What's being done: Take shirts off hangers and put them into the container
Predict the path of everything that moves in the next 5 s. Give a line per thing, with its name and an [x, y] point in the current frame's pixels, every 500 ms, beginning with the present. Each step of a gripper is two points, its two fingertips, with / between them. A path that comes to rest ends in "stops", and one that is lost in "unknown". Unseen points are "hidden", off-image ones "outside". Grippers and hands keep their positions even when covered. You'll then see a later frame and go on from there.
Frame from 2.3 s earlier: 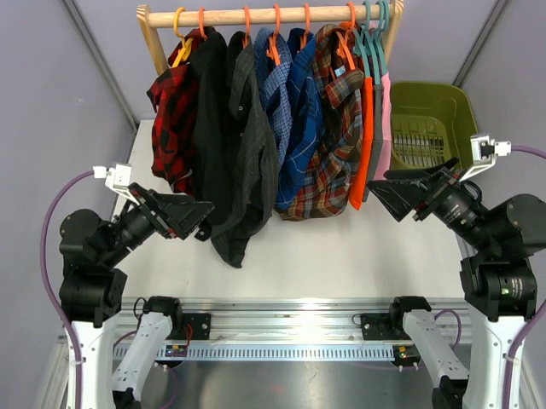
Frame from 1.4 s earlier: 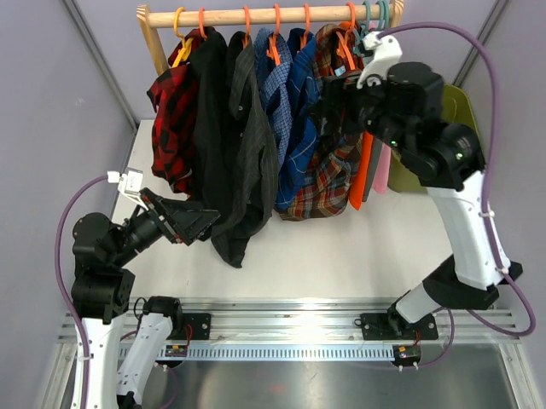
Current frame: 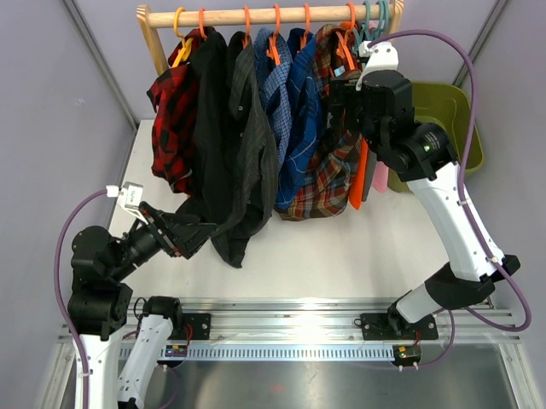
brown and red plaid shirt: [330, 141] [330, 141] [330, 141] [330, 141] [330, 141] [337, 146] [351, 156] [339, 151] [337, 150] [333, 153] [333, 153]
orange plastic hanger: [346, 49] [346, 49] [346, 49] [346, 49] [343, 49] [348, 59] [361, 76] [332, 57] stops
wooden clothes rack: [270, 95] [270, 95] [270, 95] [270, 95] [270, 95] [271, 103] [277, 113] [280, 104] stops
robot's right gripper: [332, 107]/[369, 105] [323, 111]/[362, 106] [323, 109]/[355, 106] [343, 102]/[357, 102] [352, 101]/[354, 101] [358, 90]/[360, 90] [386, 122]/[389, 121] [345, 95]/[347, 94] [378, 55]/[378, 55] [354, 54]/[387, 52] [331, 95]/[360, 92]

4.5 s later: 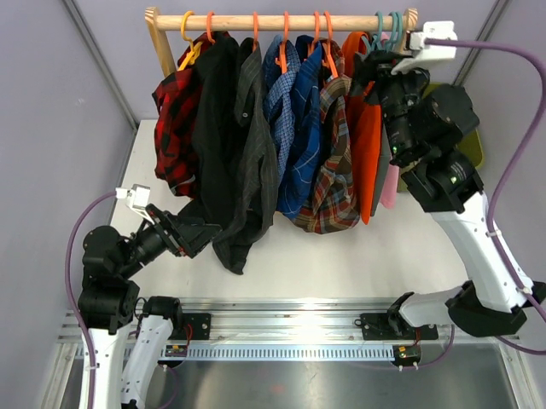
brown and red plaid shirt: [333, 153] [333, 153] [335, 149] [342, 140] [349, 136] [360, 158] [367, 172] [366, 174] [399, 155] [383, 202] [375, 233]
orange plastic hanger: [330, 56] [330, 56] [336, 52] [342, 42] [348, 39] [383, 93] [403, 127] [386, 124] [456, 116] [416, 156] [385, 179]
robot's left gripper: [204, 219]/[220, 225] [205, 220]/[221, 225] [204, 224]/[220, 230] [204, 227]/[220, 233] [204, 227]/[220, 233] [206, 220]/[220, 227] [209, 193]/[218, 206] [215, 192]/[224, 203] [229, 185]/[238, 197] [276, 191]/[289, 214] [333, 198]/[357, 229]
robot's right gripper: [358, 54]/[389, 52] [332, 93]/[361, 90] [338, 104]/[341, 103] [349, 85]/[352, 85] [356, 76]/[359, 76] [411, 150]/[414, 150] [393, 192]/[395, 192] [389, 189]/[391, 188] [448, 189]/[451, 188] [411, 224]/[414, 224] [394, 240]/[396, 239]

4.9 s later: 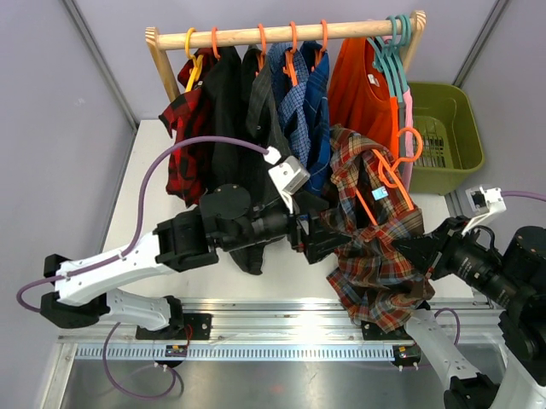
brown and red plaid shirt: [375, 232] [374, 238] [374, 240] [374, 241] [369, 235] [363, 228] [357, 223] [354, 229] [338, 228] [341, 246] [341, 248]
orange plastic hanger: [386, 179] [384, 182] [384, 185] [379, 190] [362, 178] [343, 163] [324, 157] [293, 175] [250, 219] [290, 259] [308, 274]
robot's left gripper: [328, 204]/[350, 234] [369, 159]/[401, 196] [387, 174]/[416, 211] [381, 154]/[412, 185] [404, 169]/[405, 170] [367, 144]/[370, 145] [329, 116]/[332, 118] [271, 125]/[274, 126] [234, 151]/[236, 152] [298, 212]/[299, 213] [303, 228]/[306, 230]
robot's right gripper: [395, 240]/[397, 239] [392, 244]/[394, 244] [390, 246]/[392, 245] [389, 249]/[391, 249] [390, 249]/[392, 248] [385, 246]/[405, 239] [389, 237]/[389, 237] [427, 224]/[427, 224] [397, 220]/[397, 220] [379, 228]/[383, 228] [376, 210]/[396, 204]

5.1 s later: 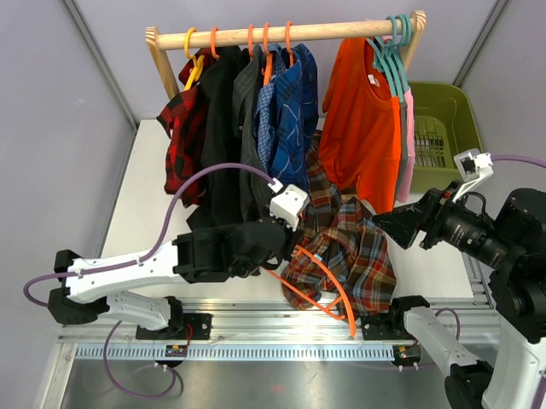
orange plastic hanger: [312, 278] [322, 264] [330, 246] [325, 234] [323, 226] [331, 216] [343, 200] [352, 186] [356, 175] [370, 157] [397, 142]
robot's left gripper: [300, 228]/[302, 230] [309, 212]/[312, 214] [322, 192]/[325, 193] [317, 185]/[320, 186] [310, 178]/[313, 179] [312, 180]/[314, 181] [274, 184]/[305, 207] [237, 197]/[266, 214] [233, 200]/[262, 216] [232, 203]/[261, 218] [230, 206]/[258, 220]
robot's right gripper: [375, 215]/[393, 208] [366, 228]/[382, 223] [361, 196]/[375, 190] [336, 186]/[351, 175] [326, 228]/[344, 218] [339, 230]/[341, 229] [368, 209]/[370, 208] [393, 205]/[395, 204] [378, 191]/[381, 191] [391, 172]/[394, 172] [425, 159]/[429, 160]

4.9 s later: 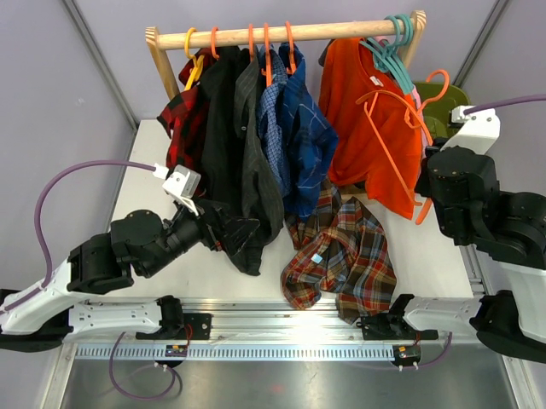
brown and red plaid shirt: [340, 248] [340, 248] [340, 248] [340, 248] [340, 248] [340, 248] [340, 248] [340, 248] [333, 247] [344, 247] [369, 242]
orange plastic hanger: [401, 141] [365, 148] [350, 103] [333, 76] [336, 78] [340, 82] [330, 89] [329, 89] [334, 89] stops
robot's left gripper: [230, 206]/[258, 220] [227, 209]/[255, 224] [218, 212]/[244, 227] [217, 215]/[242, 230] [215, 217]/[239, 231] [219, 218]/[244, 232] [224, 220]/[249, 234] [230, 222]/[255, 236] [230, 223]/[256, 237] [227, 224]/[251, 238] [232, 226]/[257, 241]
robot's right gripper: [426, 160]/[429, 161] [381, 162]/[384, 161] [369, 118]/[372, 117] [345, 95]/[348, 94] [347, 108]/[350, 107] [344, 140]/[386, 132] [318, 254]/[350, 241] [332, 257]/[364, 259] [312, 238]/[339, 242] [329, 243]/[329, 243] [382, 229]/[382, 229]

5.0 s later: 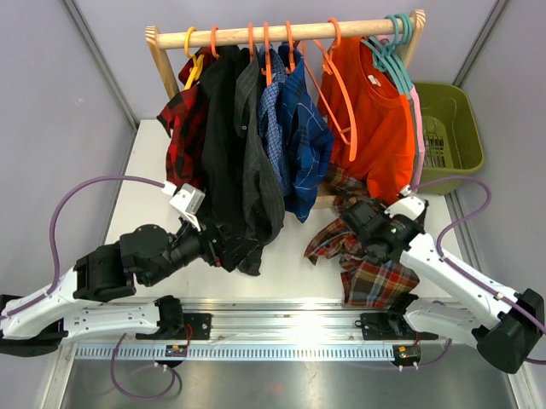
brown and red plaid shirt: [367, 243] [411, 236] [439, 170] [463, 93] [448, 104] [439, 120] [437, 133] stops
robot's left gripper: [232, 226]/[257, 241] [233, 228]/[257, 242] [234, 227]/[258, 243] [237, 224]/[261, 240] [228, 221]/[252, 237] [235, 220]/[261, 235] [235, 219]/[261, 234] [228, 221]/[252, 236] [234, 226]/[258, 241] [242, 235]/[265, 248] [240, 234]/[262, 247]
robot's right gripper: [379, 230]/[380, 230] [428, 227]/[429, 227] [470, 169]/[471, 170] [501, 48]/[501, 48] [481, 35]/[481, 36] [434, 110]/[435, 110] [401, 122]/[424, 135] [457, 62]/[496, 83] [432, 192]/[432, 192] [377, 242]/[377, 242] [326, 241]/[326, 241]

